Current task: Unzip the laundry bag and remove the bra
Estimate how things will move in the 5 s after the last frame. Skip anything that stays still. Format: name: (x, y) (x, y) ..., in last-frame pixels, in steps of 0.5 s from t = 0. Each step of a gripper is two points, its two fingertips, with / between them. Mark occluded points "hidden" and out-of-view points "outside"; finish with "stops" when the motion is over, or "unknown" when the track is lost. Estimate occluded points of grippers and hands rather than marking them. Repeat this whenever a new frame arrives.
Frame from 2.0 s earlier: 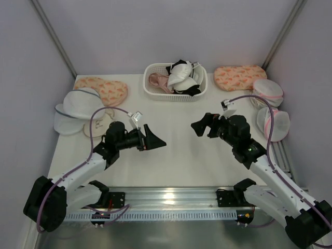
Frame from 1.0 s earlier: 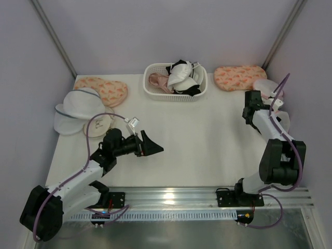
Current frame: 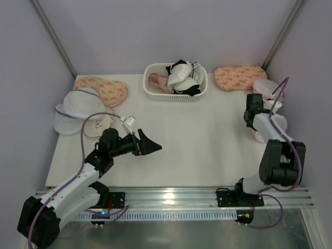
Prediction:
white mesh laundry bag with pink zipper: (270, 129) (211, 136) (184, 149) (178, 157) (179, 158) (180, 153) (180, 149) (175, 146) (172, 141) (172, 144) (172, 145)
robot's left gripper: (153, 147)/(161, 147) (144, 145)/(155, 141) (149, 144)/(159, 137) (157, 141)/(164, 132) (162, 147)/(168, 137) (168, 150)/(173, 143) (174, 144)/(174, 144) (167, 143)/(167, 143) (162, 137)/(162, 137) (162, 140)/(162, 140) (163, 140)/(163, 140)
robot's right gripper: (258, 127)/(258, 128) (210, 142)/(211, 142) (190, 157)/(190, 157) (187, 163)/(188, 163) (188, 160)/(189, 160) (186, 159)/(187, 158) (183, 164)/(188, 155) (179, 160)/(193, 149) (164, 172)/(176, 163) (165, 161)/(174, 156) (166, 160)/(175, 155)

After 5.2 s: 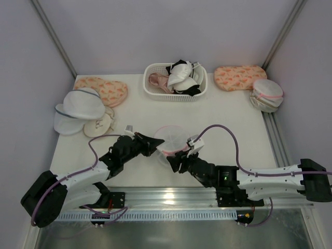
white mesh laundry bag with pink zipper: (172, 145) (172, 147) (173, 148) (178, 140) (184, 142) (185, 147) (185, 147) (183, 145) (182, 144) (186, 138) (187, 136)
robot's left gripper: (163, 140)/(163, 140) (164, 141)/(164, 141) (163, 143)/(163, 143) (169, 132)/(173, 127) (161, 138)/(169, 130) (165, 152)/(172, 142) (175, 147)/(175, 147) (174, 142)/(174, 141) (174, 142)/(174, 142) (179, 138)/(180, 137) (164, 146)/(173, 139)
robot's right gripper: (167, 157)/(175, 153) (173, 154)/(173, 154) (187, 157)/(187, 157) (196, 154)/(196, 154) (187, 157)/(187, 156) (173, 158)/(173, 158) (173, 159)/(173, 159) (180, 161)/(180, 161) (203, 152)/(203, 152) (208, 131)/(209, 131) (208, 132)/(208, 132)

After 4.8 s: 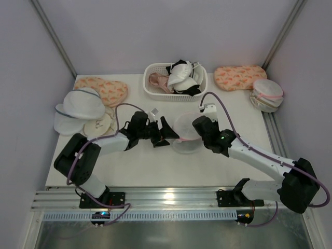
white mesh laundry bag with pink zipper: (188, 133) (186, 141) (189, 146) (189, 146) (184, 146) (184, 142) (188, 139) (189, 138) (188, 140) (189, 140) (192, 138)
robot's left gripper: (170, 143)/(179, 137) (163, 148)/(171, 140) (169, 151)/(177, 142) (178, 146)/(178, 146) (175, 145)/(175, 145) (175, 145)/(175, 145) (173, 146)/(179, 140) (168, 147)/(177, 140) (161, 141)/(165, 139) (170, 142)/(176, 139) (179, 137)/(179, 137)
robot's right gripper: (210, 130)/(210, 130) (189, 151)/(189, 151) (173, 155)/(174, 155) (174, 157)/(174, 157) (183, 164)/(183, 164) (205, 154)/(205, 154) (209, 134)/(209, 133) (207, 131)/(223, 130) (204, 125)/(222, 125) (193, 131)/(209, 130) (192, 135)/(207, 133)

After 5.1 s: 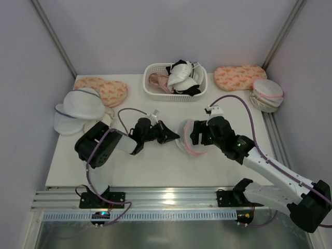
white mesh laundry bag with pink zipper: (192, 138) (191, 133) (177, 141) (177, 144) (179, 145) (178, 145) (184, 148) (183, 151) (183, 152) (182, 148) (184, 145)
robot's left gripper: (179, 136)/(179, 136) (178, 131)/(178, 131) (162, 136)/(162, 136) (160, 140)/(160, 140) (163, 140)/(163, 140) (162, 143)/(162, 143) (161, 145)/(161, 145) (162, 146)/(162, 146) (164, 146)/(164, 146) stops
robot's right gripper: (191, 136)/(206, 134) (183, 137)/(197, 134) (183, 137)/(199, 133) (186, 141)/(200, 138) (188, 146)/(197, 144) (209, 146)/(210, 146) (207, 135)/(221, 135) (191, 149)/(193, 149) (174, 153)/(181, 151) (176, 149)/(177, 148) (187, 143)/(187, 143)

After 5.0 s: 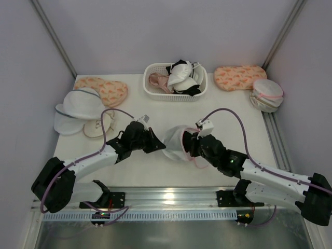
white mesh laundry bag with pink zipper: (184, 145) (184, 146) (184, 149) (187, 153) (186, 153) (186, 154) (185, 152) (184, 148) (186, 147) (189, 146) (191, 146)
black bra: (179, 142) (181, 144) (181, 148) (178, 149) (178, 149) (176, 148) (176, 147) (181, 144) (187, 143) (205, 144) (200, 120)
robot's right gripper: (187, 143)/(187, 143) (195, 145)/(195, 145) (207, 131)/(207, 131) (194, 127)/(202, 125) (186, 148)/(192, 146) (178, 152)/(185, 150) (177, 150)/(178, 150) (192, 140)/(192, 140) (204, 137)/(204, 137) (208, 145)/(209, 145) (205, 126)/(205, 126)

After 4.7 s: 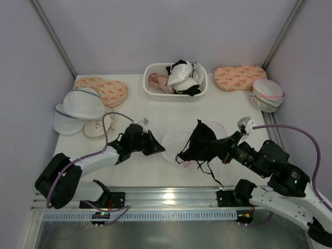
white mesh laundry bag with pink zipper: (190, 145) (192, 148) (193, 151) (193, 153) (194, 153) (194, 153) (193, 150) (180, 136) (180, 137) (180, 140) (181, 141)
black bra: (202, 145) (199, 96) (185, 59) (181, 51) (181, 62) (182, 72) stops
robot's left gripper: (164, 149)/(164, 149) (164, 152)/(164, 152) (164, 155)/(164, 155) (164, 156)/(164, 156) (165, 156)/(165, 156) (166, 156)/(166, 156) (165, 154)/(165, 154) (155, 147)/(155, 147) (156, 150)/(156, 149) (157, 152)/(157, 152) (158, 153)/(158, 153)
robot's right gripper: (206, 141)/(206, 141) (202, 102)/(202, 102) (191, 42)/(191, 42) (180, 44)/(180, 44) (182, 61)/(182, 61) (173, 83)/(187, 82) (198, 79)/(217, 80) (217, 133)/(234, 139) (204, 141)/(217, 148) (204, 131)/(209, 135) (209, 132)/(209, 132)

